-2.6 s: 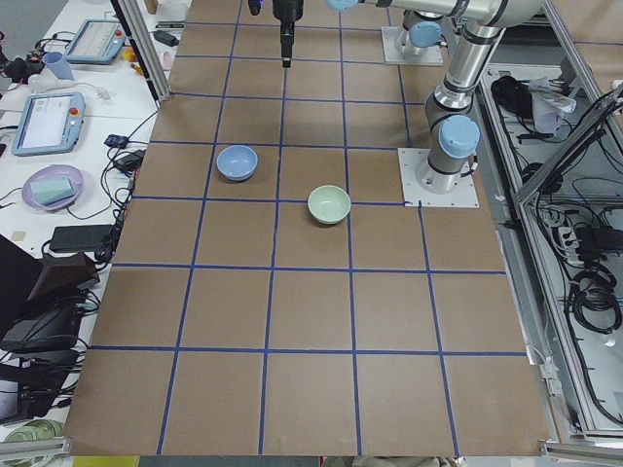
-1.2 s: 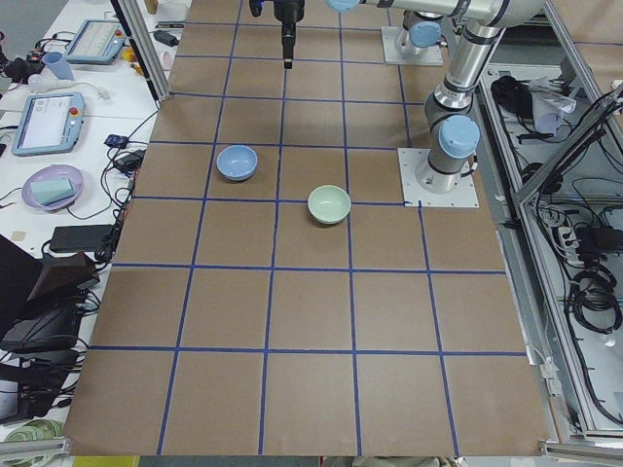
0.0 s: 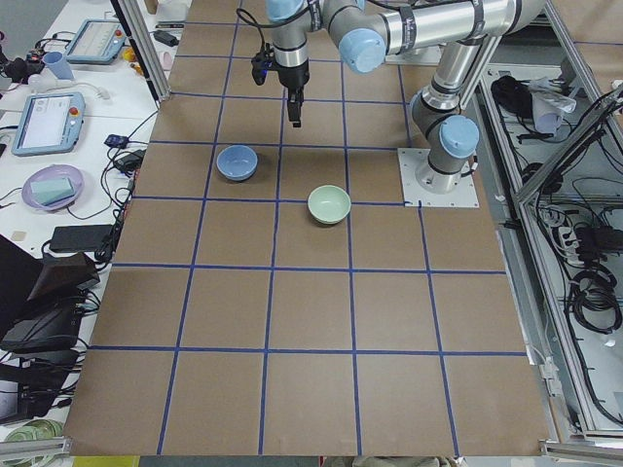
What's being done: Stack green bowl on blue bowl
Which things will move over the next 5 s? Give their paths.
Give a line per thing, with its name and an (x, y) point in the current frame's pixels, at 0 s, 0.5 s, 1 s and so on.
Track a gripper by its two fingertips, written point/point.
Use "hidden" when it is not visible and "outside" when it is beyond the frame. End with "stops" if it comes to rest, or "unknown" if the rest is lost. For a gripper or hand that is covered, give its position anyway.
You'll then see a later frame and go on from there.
robot's left gripper: (302, 145)/(303, 121) (312, 191)/(312, 165) (324, 219)/(324, 193) (328, 230)/(327, 204) (331, 233)/(331, 207) (333, 233)/(333, 209) (333, 234)/(333, 210) (332, 230)/(332, 215) (332, 226)/(332, 221) (331, 227)/(331, 223) (328, 228)/(328, 224)

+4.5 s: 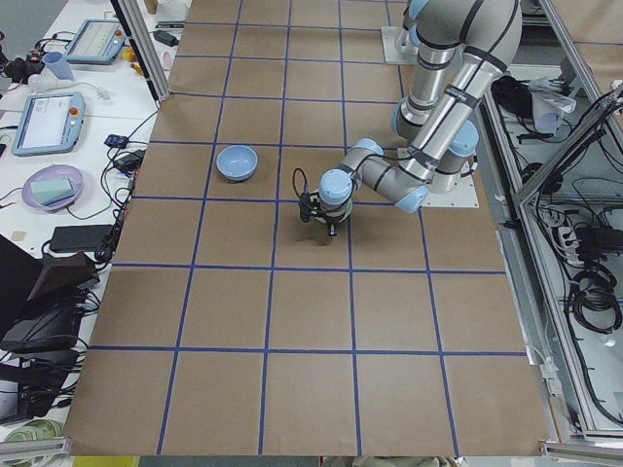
green bowl: (331, 204) (320, 199) (309, 194) (296, 186) (266, 162) (245, 148) (239, 152) (232, 155) (233, 158) stops
robot's left gripper: (331, 227)/(331, 223) (328, 228)/(328, 224) (318, 223)/(318, 220) (290, 204)/(290, 201) (263, 180)/(263, 177) (239, 164)/(239, 161) (227, 164)/(227, 161) (229, 168)/(228, 165) (233, 170)/(233, 167) (234, 174)/(233, 160) (234, 168)/(232, 142)

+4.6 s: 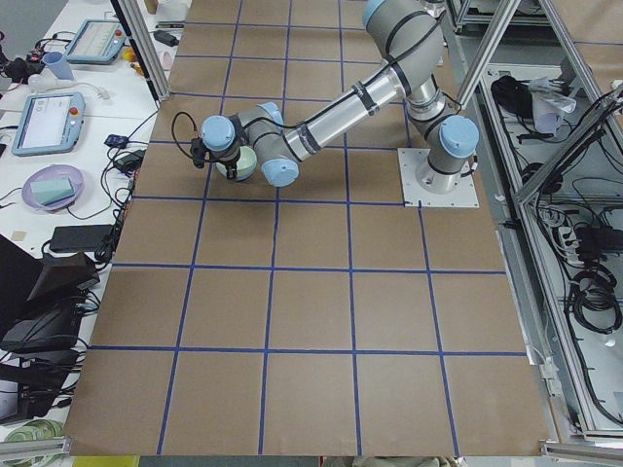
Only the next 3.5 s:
robot's left gripper: (234, 173)/(232, 156) (235, 161)/(233, 136) (246, 118)/(247, 96) (269, 83)/(271, 63) (286, 69)/(287, 50) (292, 69)/(294, 50) stops

